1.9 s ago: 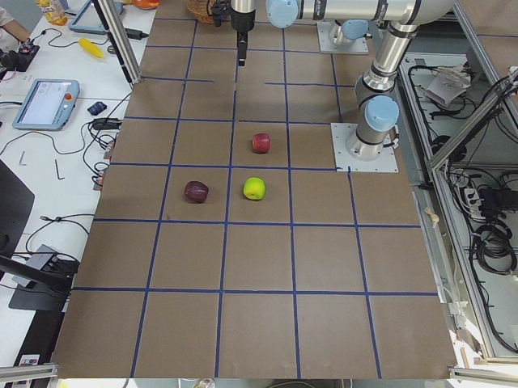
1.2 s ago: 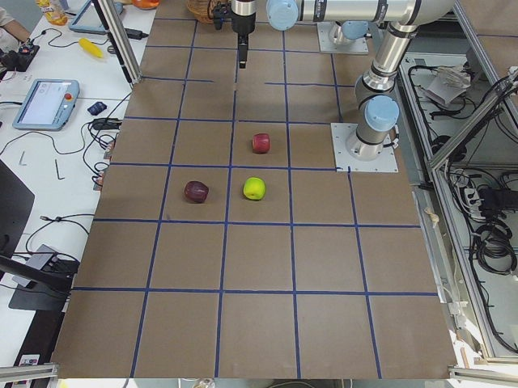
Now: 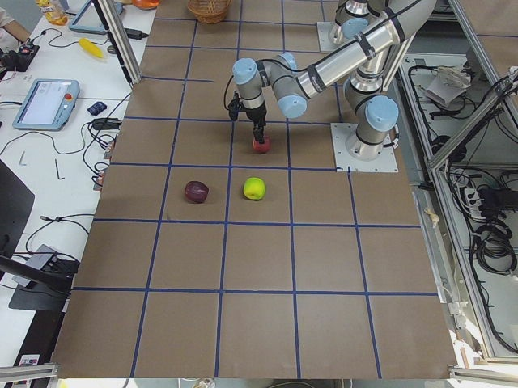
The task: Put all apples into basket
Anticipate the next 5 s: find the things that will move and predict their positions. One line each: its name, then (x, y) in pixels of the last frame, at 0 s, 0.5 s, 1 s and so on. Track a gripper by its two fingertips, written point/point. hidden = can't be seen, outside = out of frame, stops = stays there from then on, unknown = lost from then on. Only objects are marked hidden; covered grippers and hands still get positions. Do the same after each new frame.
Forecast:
red apple: (261, 143) (260, 143) (257, 132) (249, 101) (245, 84) stops
robot's left gripper: (262, 143)/(264, 126) (265, 151)/(266, 134) (257, 145)/(258, 131) (250, 111)/(248, 97) (247, 87)/(244, 73) (247, 87)/(244, 72) (241, 86)/(236, 68) (242, 98)/(239, 80) (250, 136)/(253, 120) (253, 179)/(259, 161) (254, 192)/(261, 174)
robot's right gripper: outside outside outside outside outside outside outside (245, 15)/(248, 6) (247, 49)/(247, 39) (244, 75)/(242, 65) (243, 88)/(242, 77)

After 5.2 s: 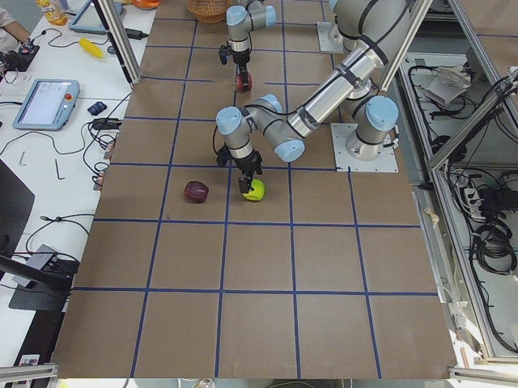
green apple: (253, 190) (252, 193) (252, 195) (252, 197) (252, 195) (248, 176) (244, 158) (242, 134) (241, 101) (241, 79) (242, 80)
robot's left gripper: (253, 193)/(260, 175) (250, 197)/(257, 180) (250, 201)/(258, 184) (253, 207)/(260, 189) (251, 208)/(257, 190) (247, 204)/(254, 188) (242, 183)/(249, 167) (241, 131)/(244, 114) (242, 87)/(242, 72) (245, 86)/(246, 72) (239, 84)/(238, 66)
robot's right gripper: (246, 90)/(244, 79) (245, 88)/(243, 79) (226, 42)/(228, 34) outside outside outside outside outside outside outside outside

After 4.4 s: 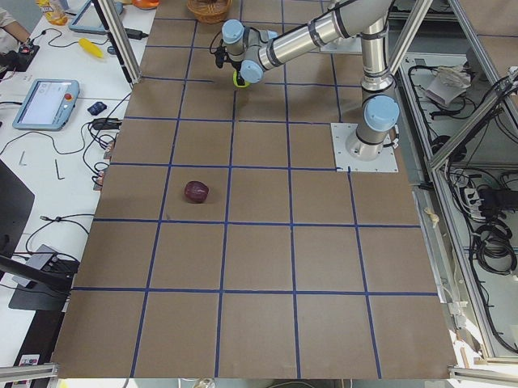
green apple: (241, 78) (242, 80) (243, 81) (244, 82) (244, 82) (244, 82) (241, 79) (237, 73) (232, 67) hidden hidden
dark purple apple: (196, 192) (196, 192) (196, 192) (196, 192) (196, 192) (197, 192) (200, 180) (205, 160) (211, 139) (222, 117) (234, 96)
robot's left gripper: (243, 84)/(244, 70) (242, 86)/(242, 68) (228, 93)/(230, 76) (199, 138)/(208, 122) (187, 185)/(197, 166) (192, 197)/(201, 178) (194, 202)/(202, 183) (194, 199)/(201, 182) (209, 155)/(213, 138) (223, 113)/(223, 98) (233, 87)/(230, 74)
robot's right gripper: outside outside (231, 10)/(233, 2) (236, 47)/(241, 39) (243, 72)/(248, 62) (242, 81)/(246, 72) (242, 86)/(247, 77) (241, 88)/(246, 80) (232, 79)/(237, 72) (219, 35)/(225, 30) outside

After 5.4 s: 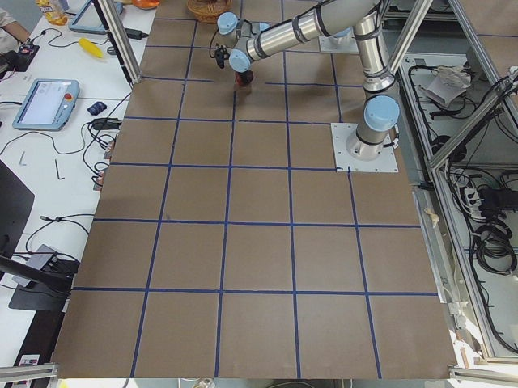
dark purple apple: (244, 76) (244, 76) (244, 76) (244, 76) (244, 76) (244, 76) (244, 76) (243, 74) (236, 63) (229, 51) (226, 45)
robot's left gripper: (246, 83)/(243, 70) (248, 73)/(245, 57) (254, 53)/(254, 36) (252, 54)/(253, 37) (249, 56)/(250, 40) stops
robot's right gripper: outside outside outside outside (223, 33)/(221, 23) (236, 59)/(232, 50) (242, 72)/(239, 62) (244, 77)/(241, 68) (243, 83)/(240, 73) (237, 76)/(235, 68) (210, 26)/(212, 19)

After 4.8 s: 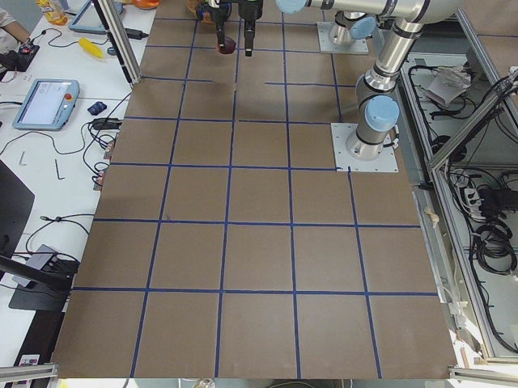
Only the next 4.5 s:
dark purple apple: (226, 45) hidden hidden hidden (200, 4) stops
robot's right gripper: (224, 54)/(223, 46) (205, 7)/outside outside (209, 4)/outside (207, 3)/outside outside outside (249, 3)/outside outside outside

